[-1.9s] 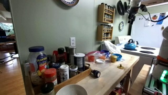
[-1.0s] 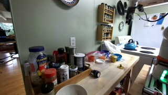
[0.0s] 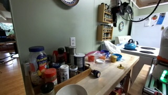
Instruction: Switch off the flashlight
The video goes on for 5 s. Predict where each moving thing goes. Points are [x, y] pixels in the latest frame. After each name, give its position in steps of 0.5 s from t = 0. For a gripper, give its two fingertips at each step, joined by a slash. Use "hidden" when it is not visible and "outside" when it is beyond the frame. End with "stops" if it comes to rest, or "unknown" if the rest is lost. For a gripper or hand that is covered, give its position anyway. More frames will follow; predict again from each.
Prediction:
gripper: [115, 27]/[115, 26] [113, 29]/[113, 29] [103, 41]/[101, 41] [100, 48]/[98, 49] [99, 51]/[94, 53] [97, 59]/[93, 62] [96, 66]/[95, 66] [94, 68]/[94, 68] stops

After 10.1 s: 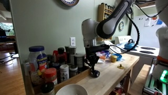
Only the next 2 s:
black flashlight: [93, 72] [95, 71] [95, 70] stops
gripper: [93, 69]/[93, 69] [96, 68]/[94, 69] [102, 66]/[95, 69] [103, 61]/[95, 64] [103, 54]/[96, 57]

